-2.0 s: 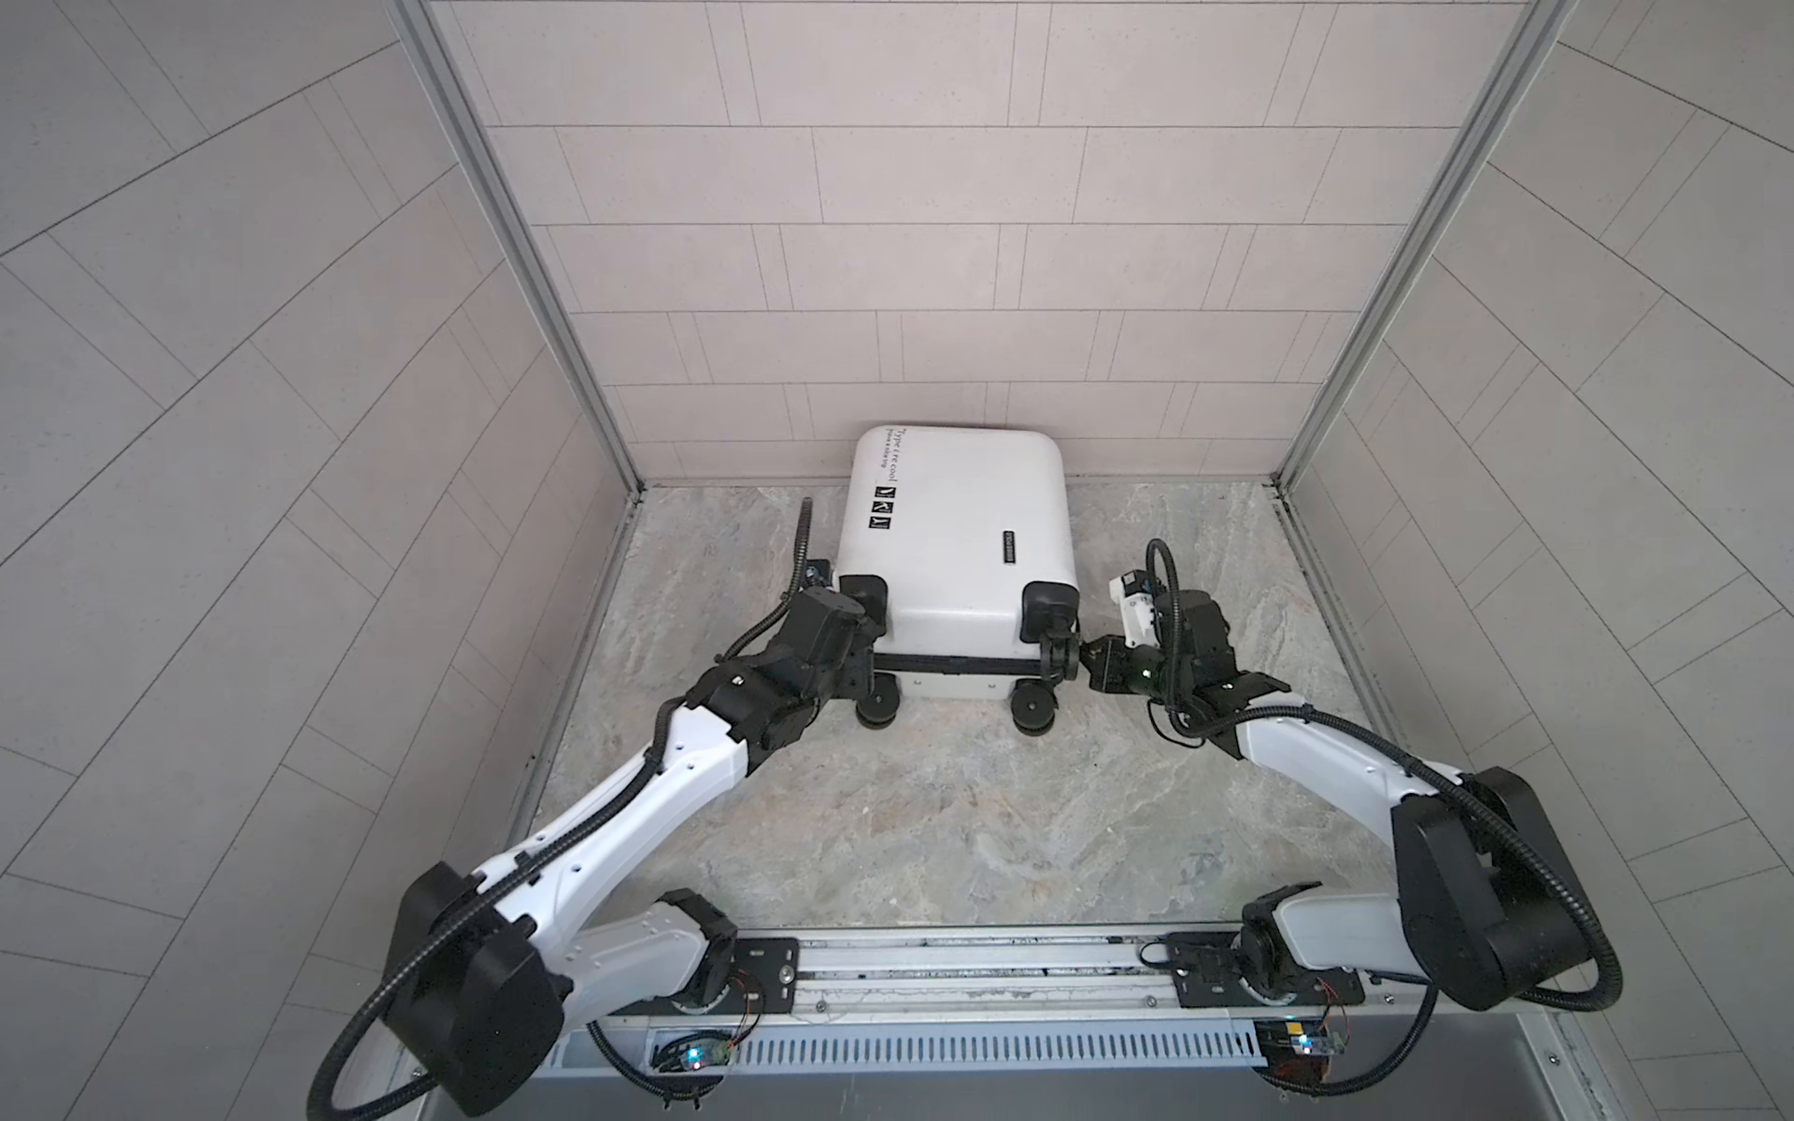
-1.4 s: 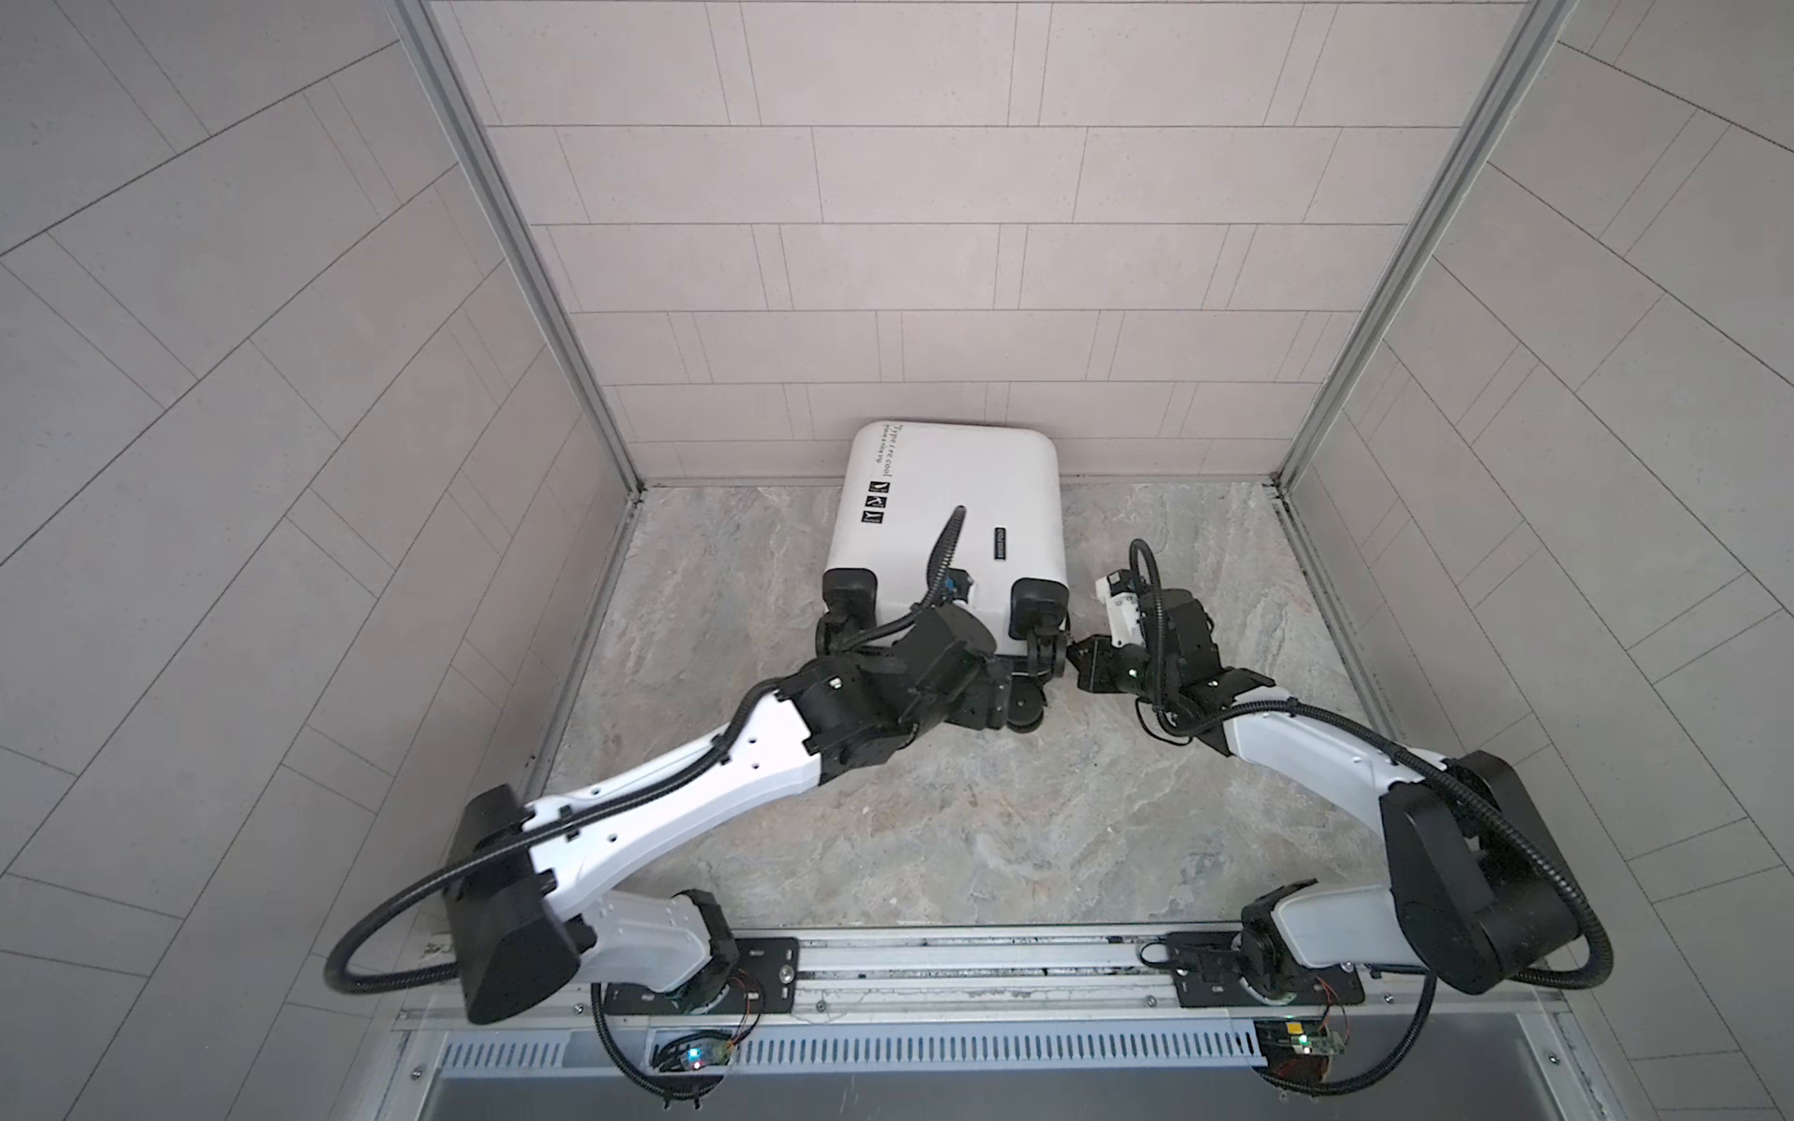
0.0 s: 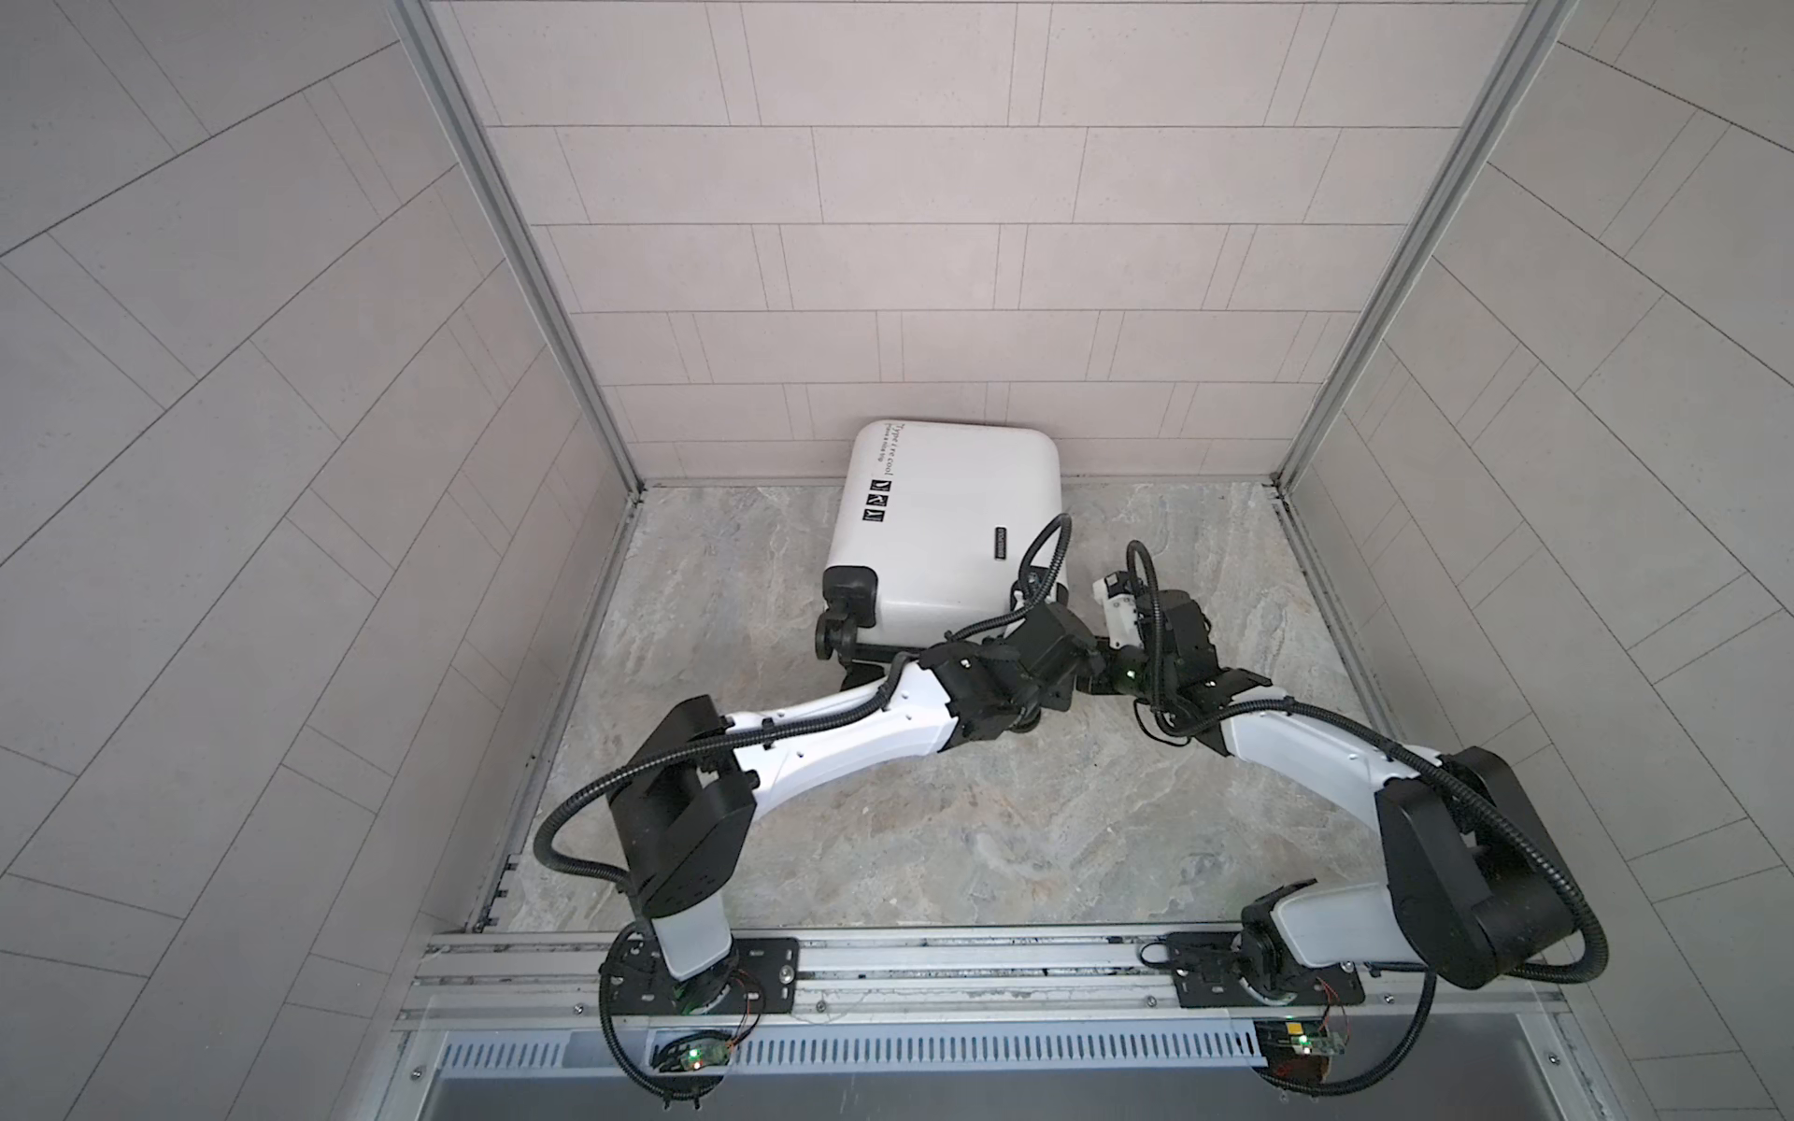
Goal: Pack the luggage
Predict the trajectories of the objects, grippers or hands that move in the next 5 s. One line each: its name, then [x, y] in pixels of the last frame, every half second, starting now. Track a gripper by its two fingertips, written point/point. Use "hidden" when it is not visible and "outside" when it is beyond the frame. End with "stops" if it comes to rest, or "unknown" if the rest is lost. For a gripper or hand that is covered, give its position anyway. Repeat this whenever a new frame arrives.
white hard-shell suitcase: [945, 552] [946, 554] [949, 558] [950, 562] [952, 567] [951, 572] [949, 578] [944, 583] [931, 587] [916, 589] [914, 591]
left gripper: [1065, 650]/[1071, 664] [1052, 655]/[1059, 669] [1034, 667]/[1043, 679] [1019, 678]/[1027, 690] [1004, 690]/[1012, 701] [988, 702]/[996, 713] [971, 711]/[979, 722] [954, 718]/[963, 729] [934, 723]/[943, 734] [913, 727]/[921, 740] [868, 687]/[872, 717]
right gripper: [1065, 650]/[1065, 661] [1064, 643]/[1064, 655] [1064, 632]/[1064, 643] [1067, 626]/[1067, 637] [1070, 620]/[1070, 631] [1078, 608]/[1078, 619] [1090, 592]/[1090, 604] [1099, 577]/[1099, 589] [1090, 565]/[1091, 575] [1084, 552]/[1088, 562] [1089, 526]/[1100, 547]

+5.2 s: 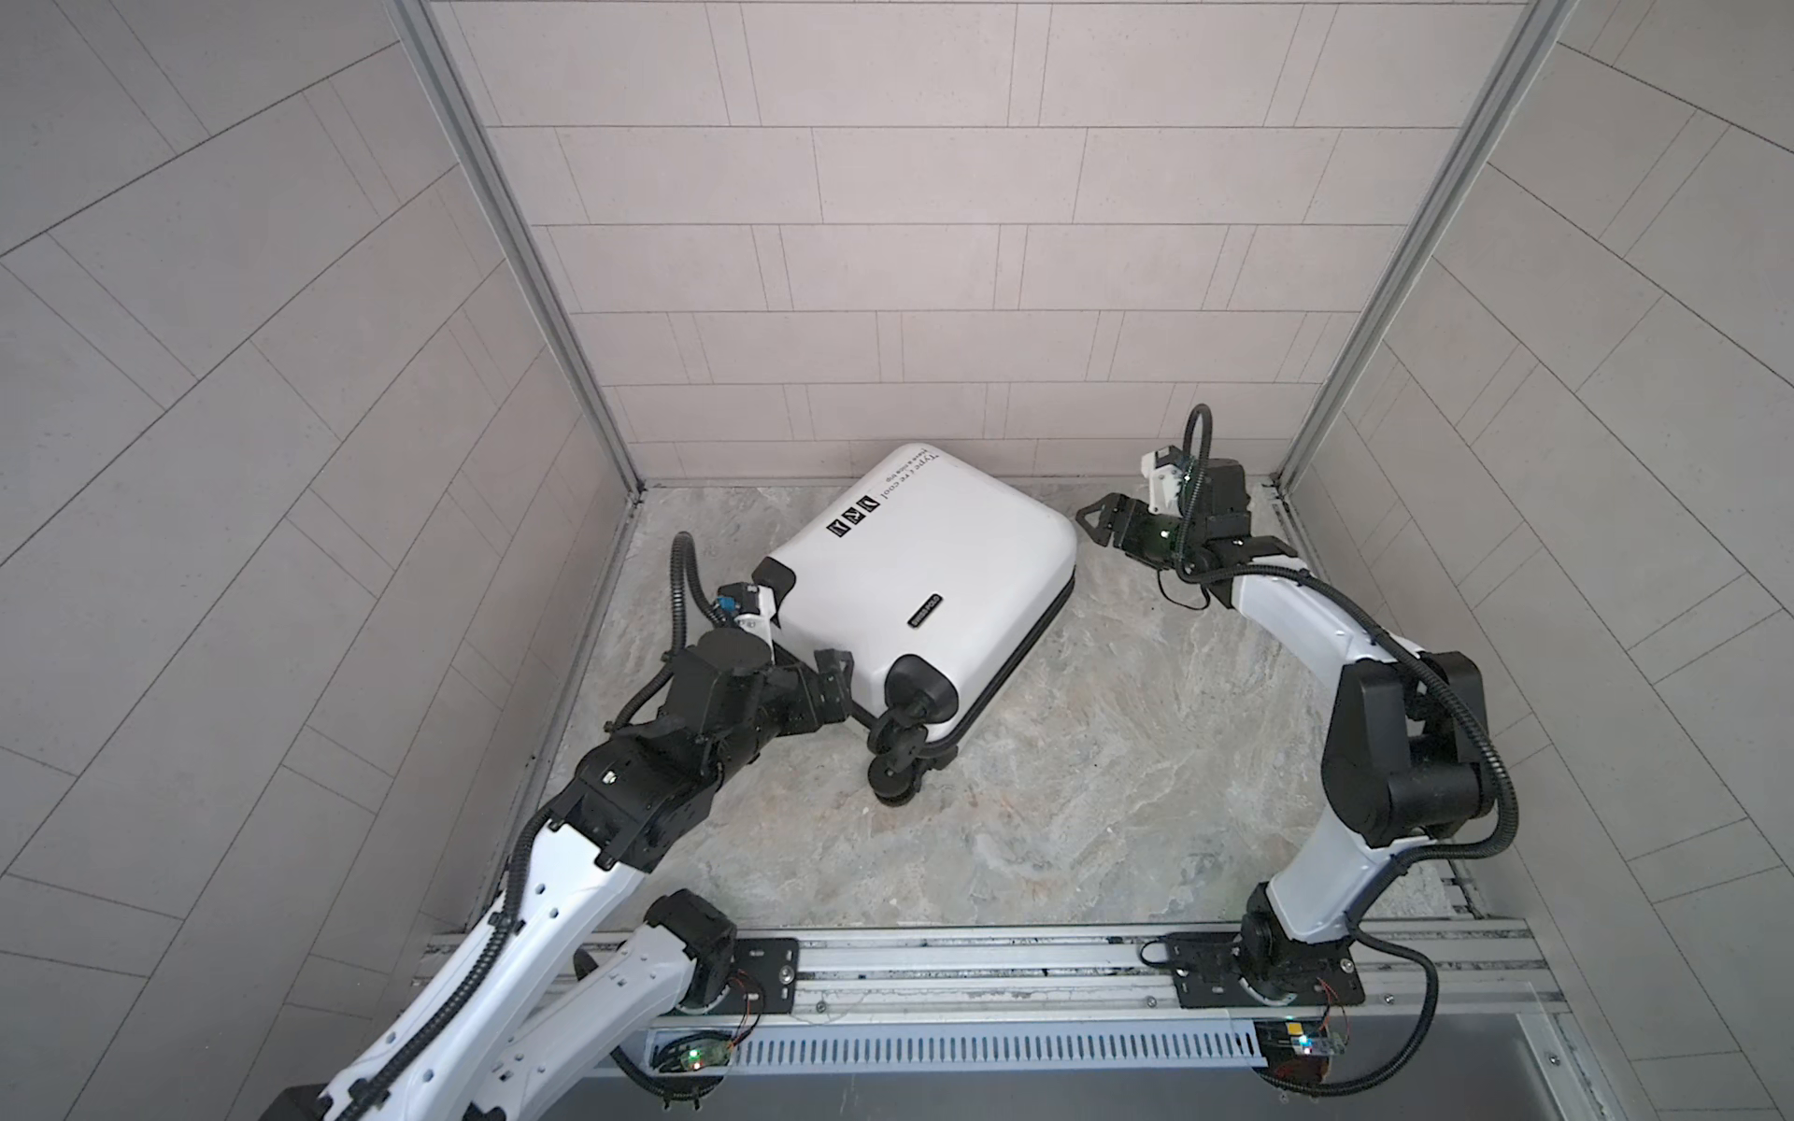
white hard-shell suitcase: [914, 591] [911, 597] [908, 603] [952, 607] [995, 611] [1004, 611] [1004, 611] [1003, 609] [999, 597] [996, 574] [1009, 572]
left gripper: [844, 659]/[844, 698] [826, 621]/[830, 657] [807, 583]/[816, 617] [855, 535]/[861, 572] [903, 488]/[905, 527] [892, 563]/[895, 599] [858, 669]/[866, 701] [871, 661]/[877, 694] [858, 609]/[868, 642] [875, 538]/[882, 569] [885, 524]/[895, 558]
right gripper: [1079, 513]/[1093, 538] [1053, 520]/[1069, 548] [1026, 527]/[1046, 558] [1069, 565]/[1088, 601] [1113, 603]/[1130, 645] [1122, 552]/[1141, 589] [1108, 501]/[1130, 529] [1097, 491]/[1120, 517] [1098, 526]/[1123, 555] [1086, 573]/[1108, 607] [1091, 592]/[1111, 628]

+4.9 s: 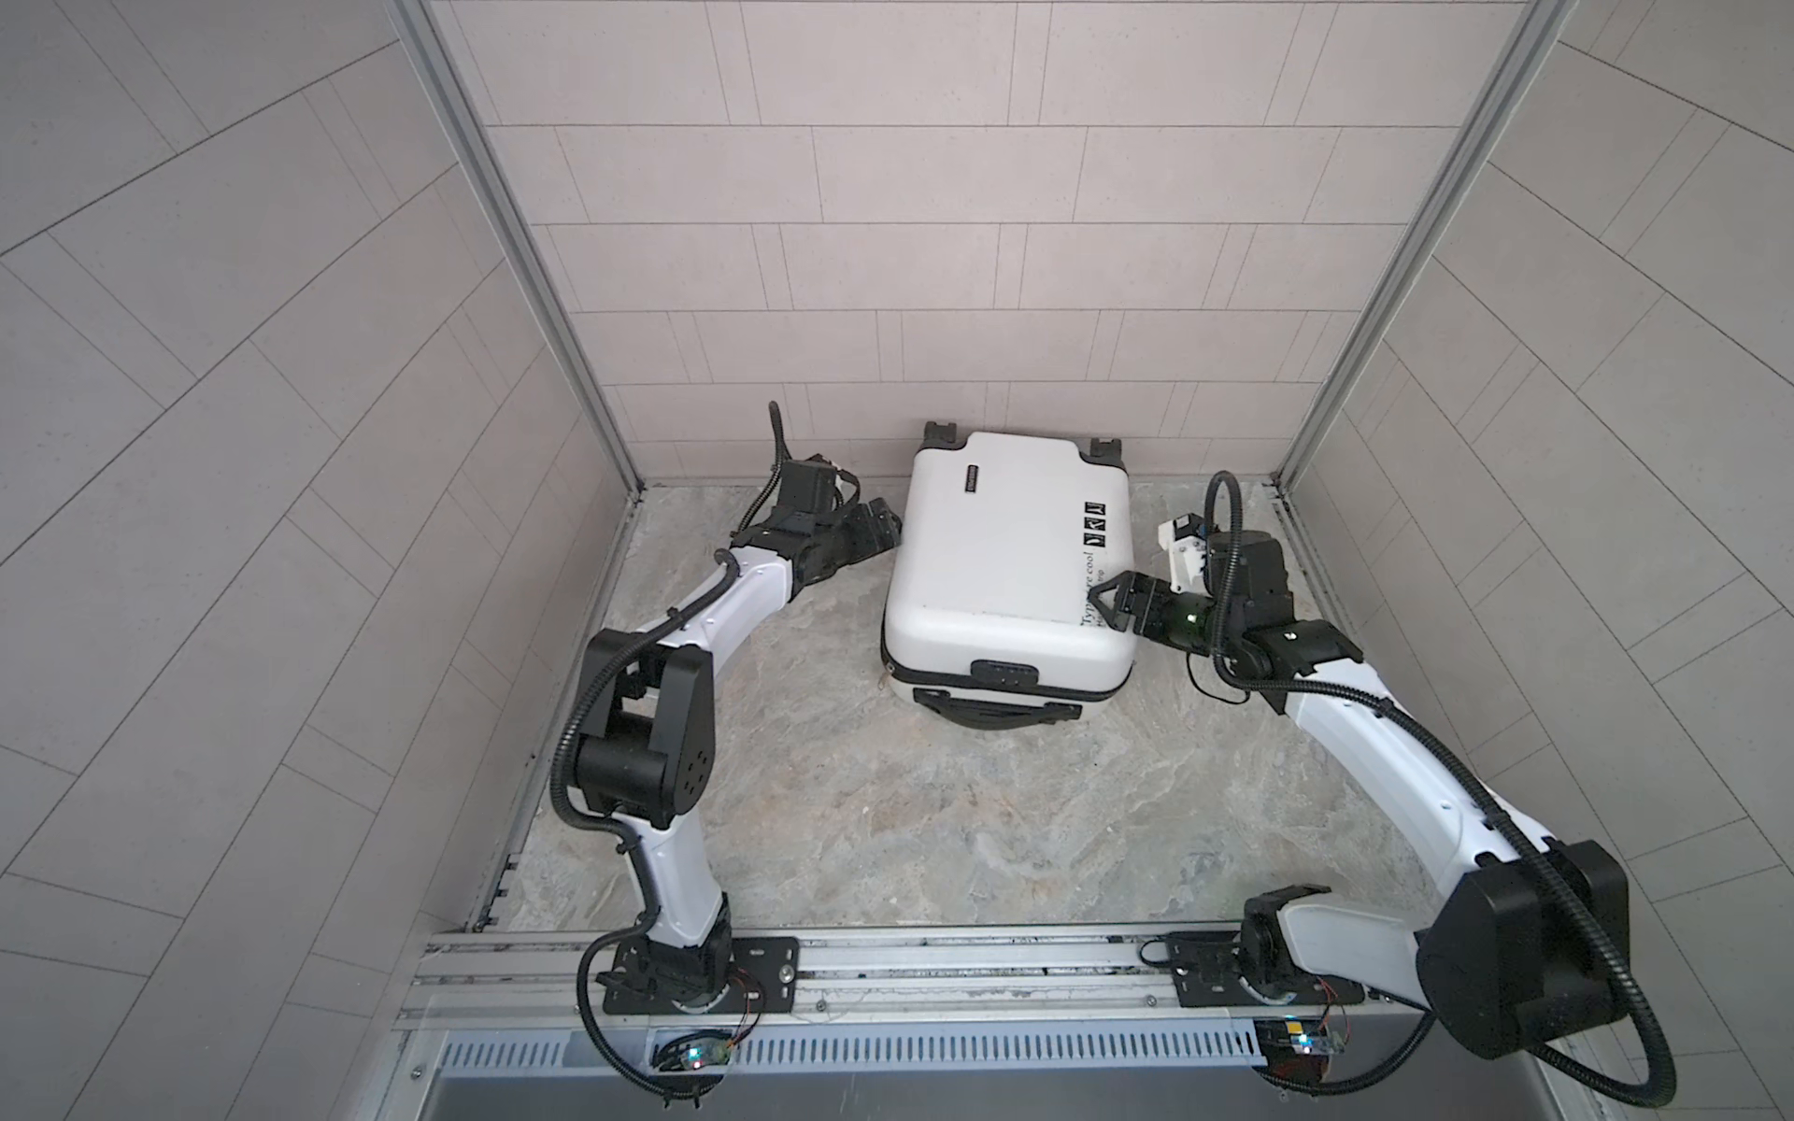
left gripper: [889, 504]/[900, 538] [869, 602]/[875, 639] [880, 650]/[881, 687] [915, 650]/[915, 685] [933, 638]/[931, 675] [925, 685]/[918, 717] [922, 683]/[916, 704] [921, 669]/[920, 680] stops
right gripper: [1090, 589]/[1110, 625] [1094, 608]/[1116, 642] [1093, 639]/[1112, 673] [1086, 668]/[1102, 702] [1092, 633]/[1104, 664] [1093, 620]/[1107, 654] stops

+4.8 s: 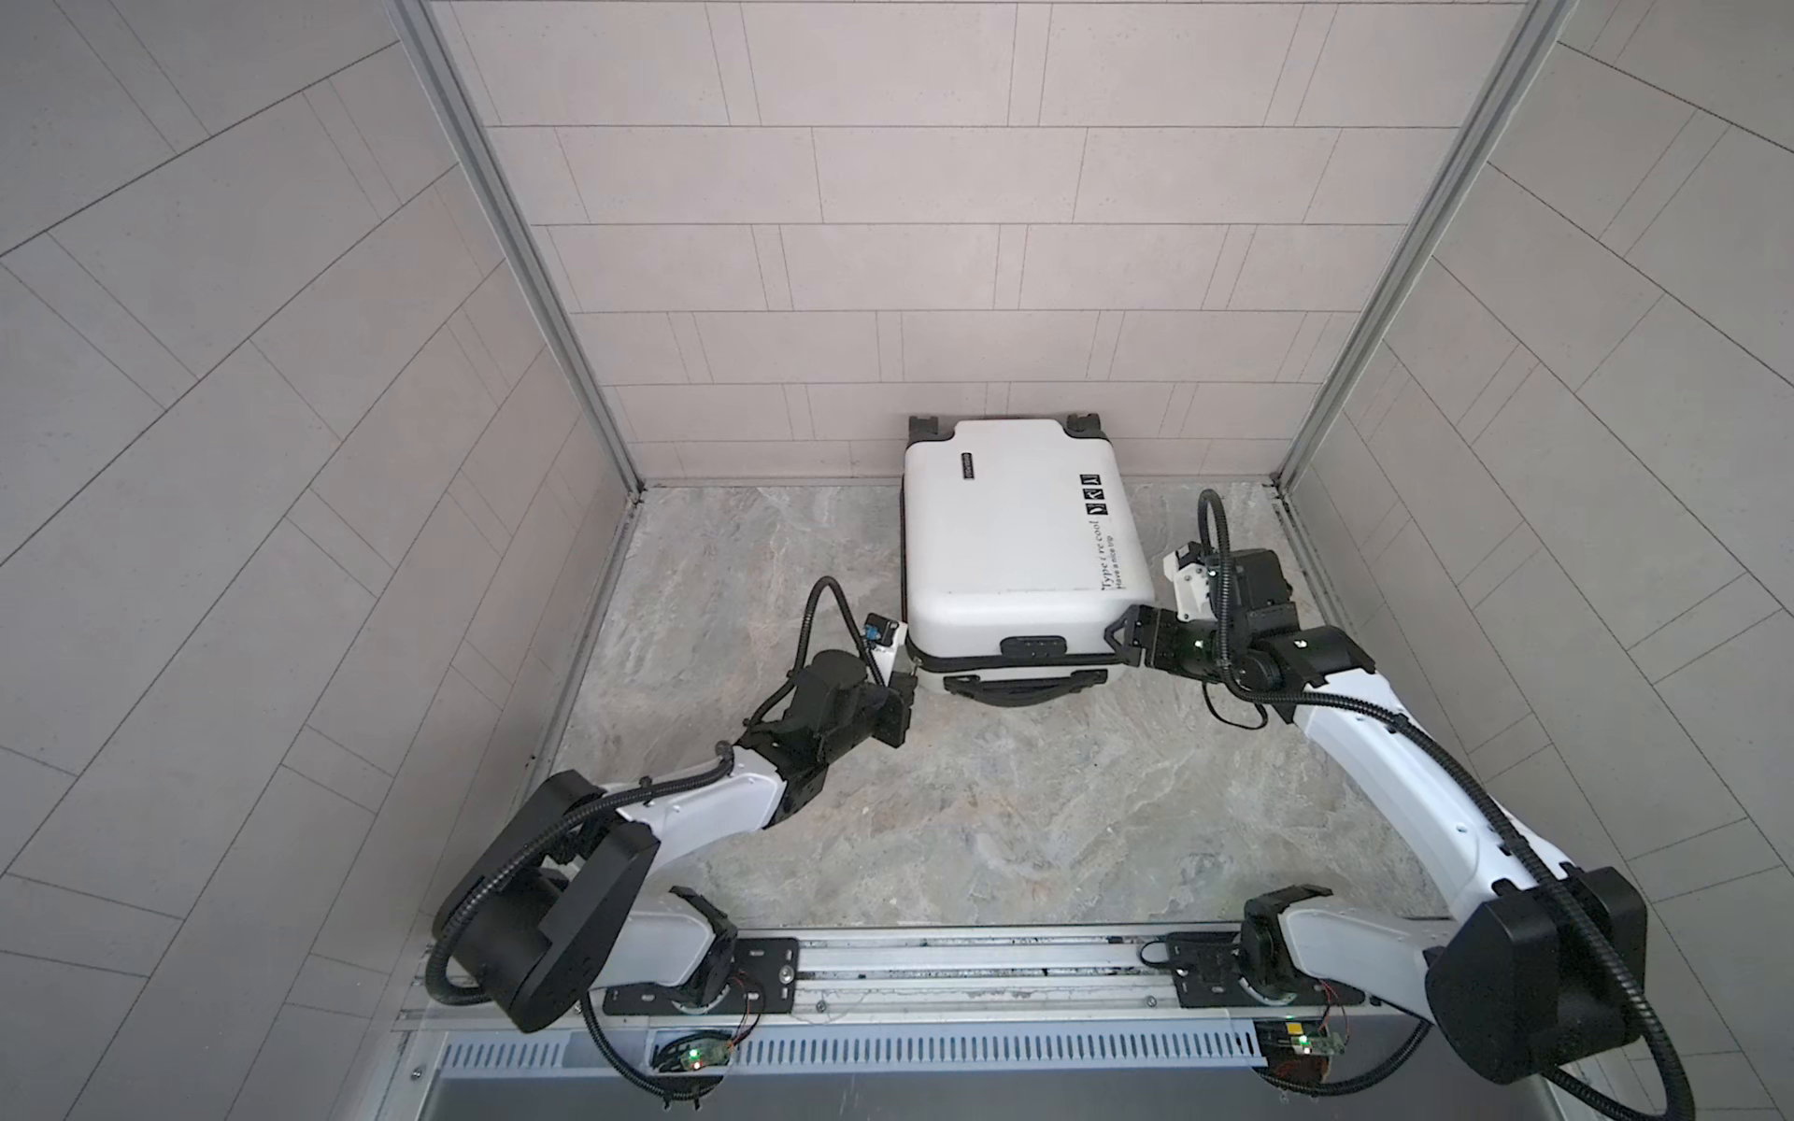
white hard-shell suitcase: [1023, 555] [1028, 557] [1034, 560] [1034, 560] [1031, 560] [1026, 560] [1032, 561] [1043, 563] [1039, 562] [1028, 558] [979, 560]
left gripper: [911, 670]/[914, 678] [928, 680]/[934, 688] [943, 687]/[949, 696] [946, 689]/[951, 697] [947, 689]/[953, 698] [951, 692]/[956, 700] [963, 696]/[970, 704] stops
right gripper: [1104, 628]/[1121, 659] [1090, 633]/[1114, 661] [1100, 612]/[1126, 645] [1120, 576]/[1148, 608] [1125, 554]/[1152, 586] [1114, 551]/[1138, 585] [1126, 546]/[1148, 579] [1158, 549]/[1179, 577] [1186, 580]/[1200, 603] [1167, 601]/[1174, 624] [1105, 628]/[1111, 650]

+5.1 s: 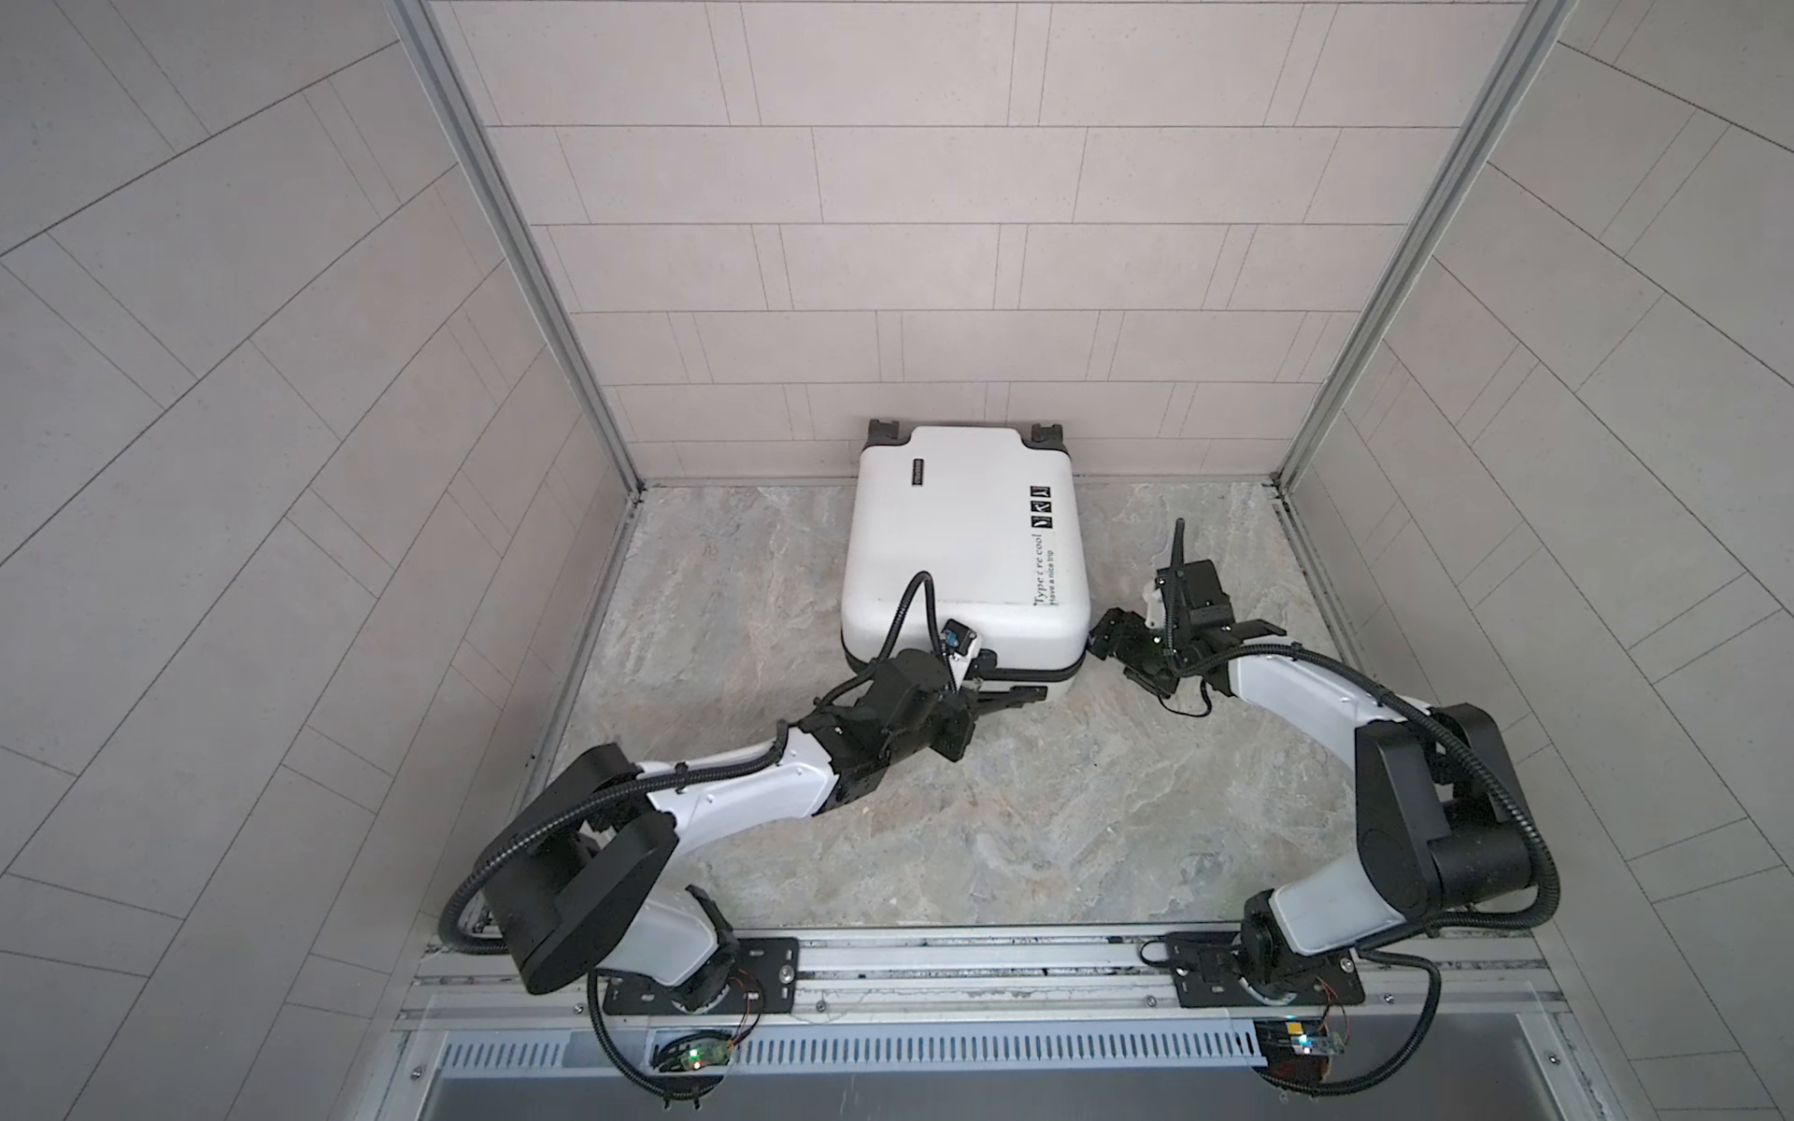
white hard-shell suitcase: [967, 560] [964, 560] [961, 560] [948, 560] [923, 563] [911, 566] [911, 566] [901, 566] stops
left gripper: [973, 692]/[978, 701] [973, 692]/[978, 701] [980, 692]/[985, 701] [989, 692]/[995, 701] [1001, 693]/[1007, 702] [1009, 695]/[1016, 703] [1031, 698]/[1042, 707] [1066, 699]/[1085, 712] [1004, 637]/[1020, 669] [875, 535]/[880, 594] [849, 519]/[858, 568]
right gripper: [1090, 633]/[1096, 656] [1093, 628]/[1104, 650] [1086, 612]/[1094, 636] [1071, 607]/[1075, 632] [1043, 617]/[1046, 642] [1025, 622]/[1027, 647] [1023, 622]/[1026, 647] [1010, 631]/[1014, 656] [1013, 642]/[1023, 669] [1034, 653]/[1051, 681] [1047, 646]/[1066, 672]

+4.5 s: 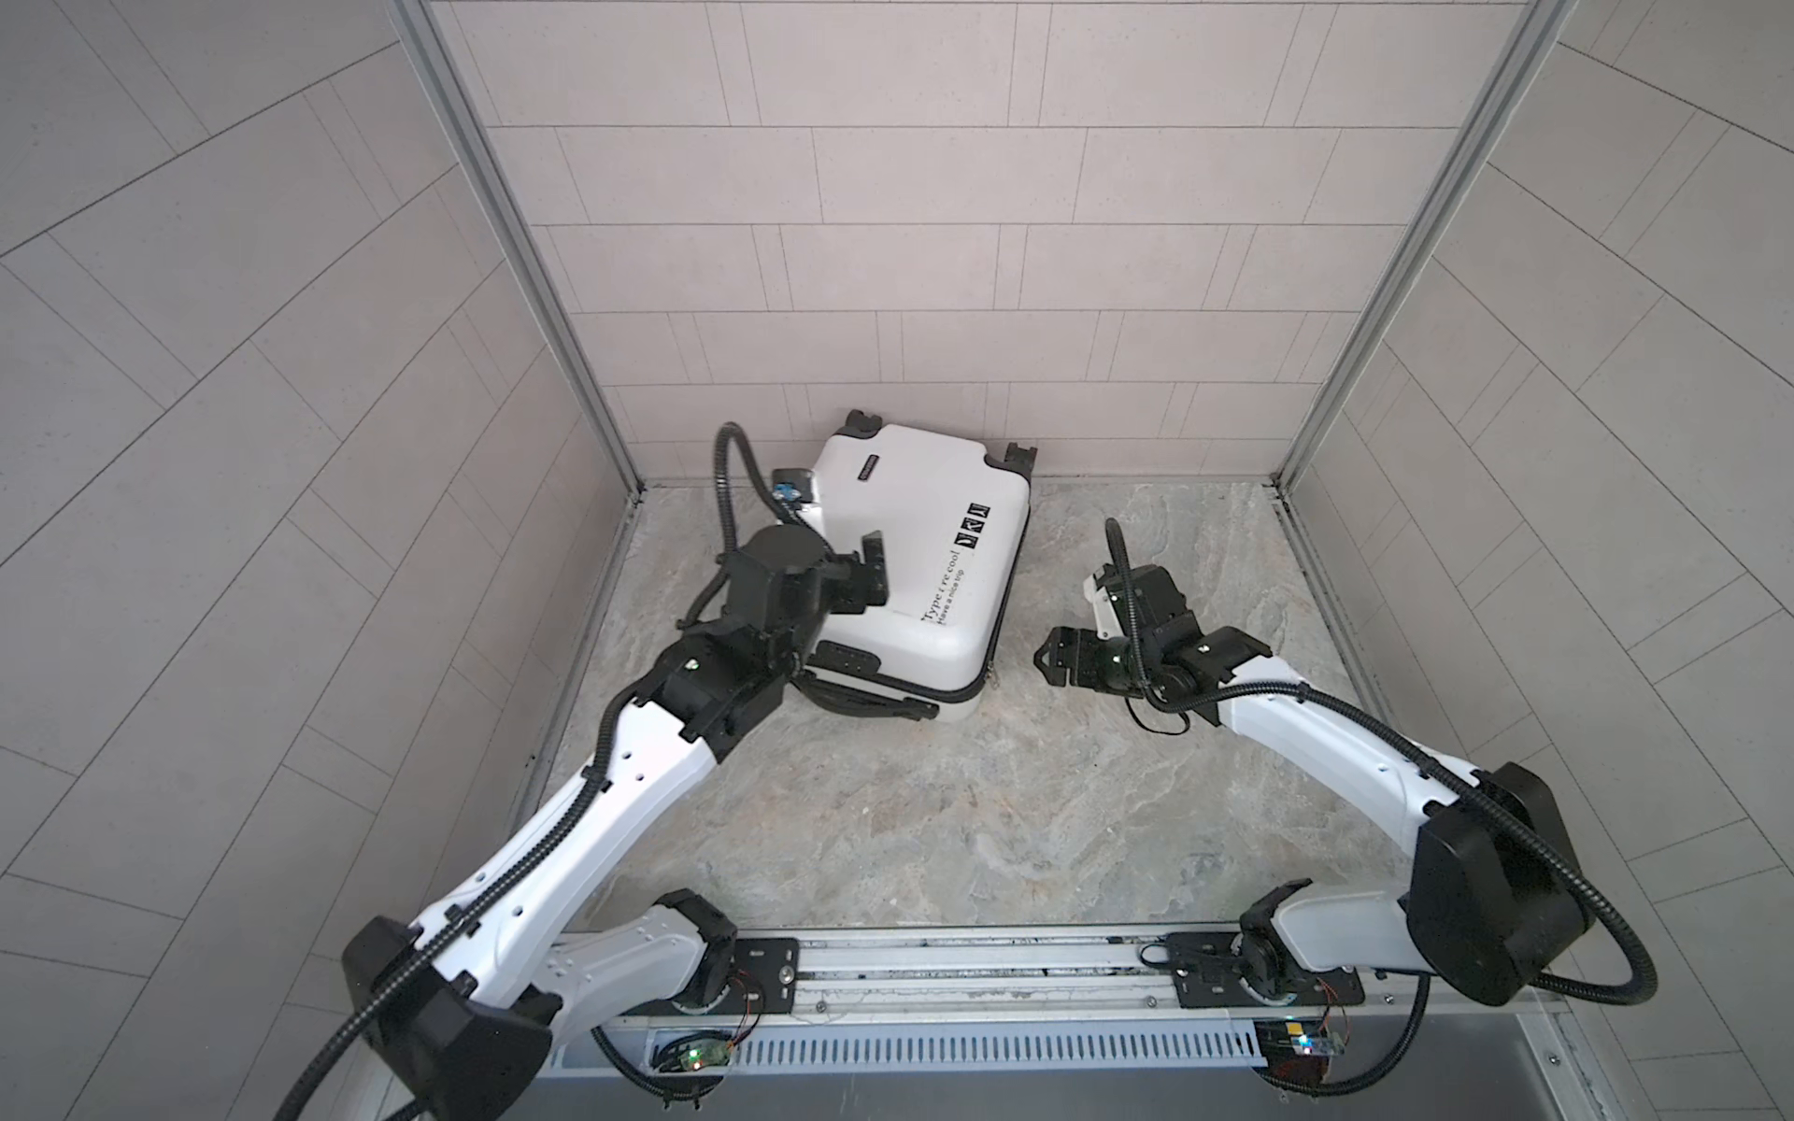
white hard-shell suitcase: [894, 566] [894, 566] [894, 566] [923, 565] [995, 572] stops
left gripper: [875, 535]/[880, 594] [849, 519]/[858, 568] [823, 503]/[836, 542] [850, 504]/[858, 544] [910, 520]/[916, 563] [848, 508]/[852, 553] [746, 579]/[790, 580] [722, 613]/[770, 615] [724, 620]/[771, 620] [729, 628]/[776, 628] [729, 633]/[776, 633]
right gripper: [1034, 653]/[1051, 681] [1047, 646]/[1066, 672] [1059, 638]/[1081, 664] [1088, 628]/[1110, 654] [1138, 595]/[1154, 621] [1200, 550]/[1206, 571] [1215, 603]/[1248, 584] [1188, 642]/[1231, 637] [1182, 640]/[1227, 634] [1171, 645]/[1216, 640] [1158, 648]/[1203, 642]

